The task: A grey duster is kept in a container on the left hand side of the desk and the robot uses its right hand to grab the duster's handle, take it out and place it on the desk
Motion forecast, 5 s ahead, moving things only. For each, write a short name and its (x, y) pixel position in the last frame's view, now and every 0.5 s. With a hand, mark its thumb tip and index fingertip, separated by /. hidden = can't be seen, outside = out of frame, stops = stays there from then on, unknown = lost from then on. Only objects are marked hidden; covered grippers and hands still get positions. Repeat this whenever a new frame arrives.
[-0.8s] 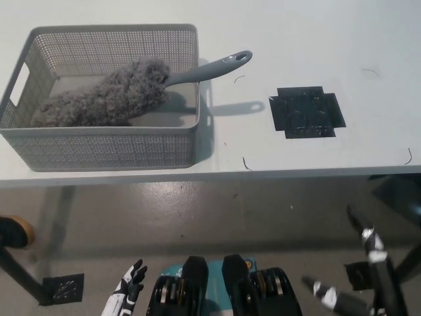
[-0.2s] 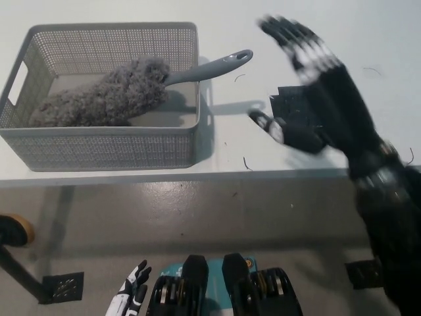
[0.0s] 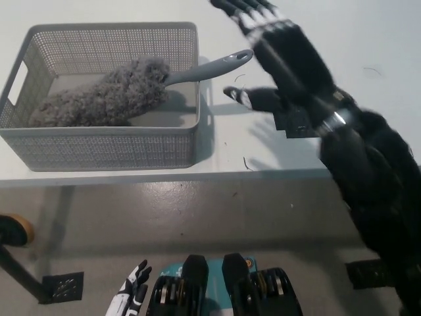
grey fluffy duster: (129, 92) (129, 92) (129, 92) (129, 92) (126, 87) (115, 69) (117, 57) (120, 39) hidden (299, 8) (311, 49)
left robot hand: (145, 286)/(145, 261) (144, 286)/(145, 256) (151, 286)/(150, 253) (155, 285)/(153, 254) (159, 283)/(155, 254) (161, 278)/(157, 251) (161, 278)/(159, 251) (162, 279)/(162, 252) (163, 287)/(160, 261) (153, 311)/(148, 281) (141, 315)/(136, 282)
right robot hand: (224, 91)/(210, 1) (236, 72)/(212, 11) (249, 86)/(230, 27) (227, 82)/(208, 23) (214, 83)/(194, 26) (228, 95)/(213, 52) (227, 81)/(215, 53) (244, 56)/(242, 36) (293, 15)/(303, 5) (343, 57)/(354, 36) (382, 103)/(391, 69)

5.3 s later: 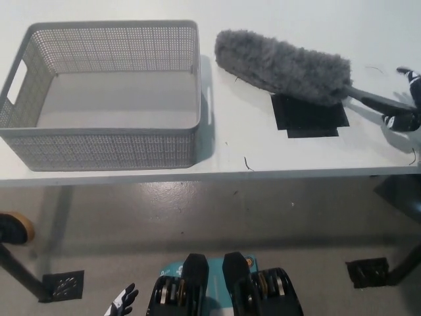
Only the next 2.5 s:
left robot hand: (138, 315)/(134, 284) (139, 315)/(134, 282) (141, 308)/(138, 274) (145, 294)/(144, 260) (151, 273)/(150, 240) (158, 264)/(155, 231)
right robot hand: (383, 118)/(397, 69) (385, 70)/(416, 2) (363, 154)/(394, 93) (316, 302)/(349, 225) (301, 314)/(315, 250) (293, 305)/(318, 240)

